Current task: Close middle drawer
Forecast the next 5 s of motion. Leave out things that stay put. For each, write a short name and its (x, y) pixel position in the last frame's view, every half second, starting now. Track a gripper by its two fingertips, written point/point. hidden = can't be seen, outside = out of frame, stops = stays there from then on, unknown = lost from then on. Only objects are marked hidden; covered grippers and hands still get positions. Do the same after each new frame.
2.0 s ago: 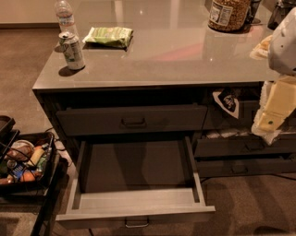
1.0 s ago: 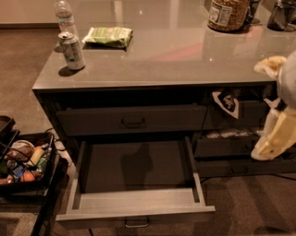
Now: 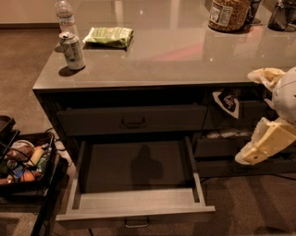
robot gripper: (248, 76)/(236, 159) (237, 108)/(234, 191) (231, 118)/(233, 202) (227, 120)/(231, 204) (223, 133)/(227, 213) (218, 152)/(222, 224) (213, 170)/(216, 234) (205, 199)/(208, 234) (199, 210)/(199, 234) (193, 210)/(191, 234) (189, 206)/(185, 234)

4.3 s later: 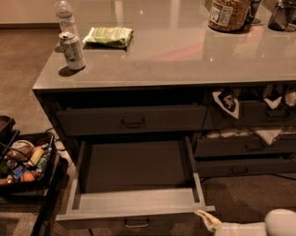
dark gray drawer with metal handle: (136, 185) (136, 185) (136, 185) (136, 185) (136, 185) (136, 185) (136, 184) (136, 184) (136, 184) (136, 184) (136, 178)
robot gripper: (195, 212)/(193, 234) (190, 208)/(187, 234) (186, 204)/(181, 234) (181, 203)/(177, 234) (178, 210)/(175, 229) (174, 217)/(173, 224) (170, 219)/(170, 222) (168, 222)/(168, 226) (168, 227)/(167, 230) (169, 223)/(168, 226) (169, 213)/(168, 216)

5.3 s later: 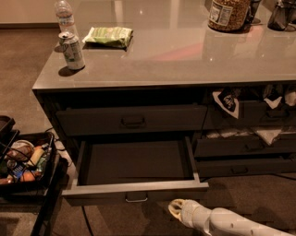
dark gray drawer with metal handle: (136, 172) (136, 171) (136, 171) (136, 167) (136, 159) (135, 153) (135, 151) (135, 150) stops
robot gripper: (169, 205)/(168, 207) (169, 204)/(168, 207) (167, 200)/(166, 202) (165, 191)/(164, 194) (164, 176)/(163, 179) (164, 168)/(163, 171) (164, 162)/(163, 165) (164, 157)/(163, 160) (163, 155)/(162, 158) (163, 158)/(162, 161) (165, 167)/(163, 170)

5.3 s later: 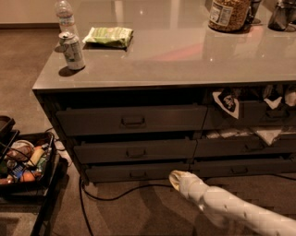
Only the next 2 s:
robot gripper: (171, 173)/(170, 176) (173, 187)/(171, 190) (165, 206)/(163, 208) (180, 211)/(178, 212) (180, 212)/(178, 213)

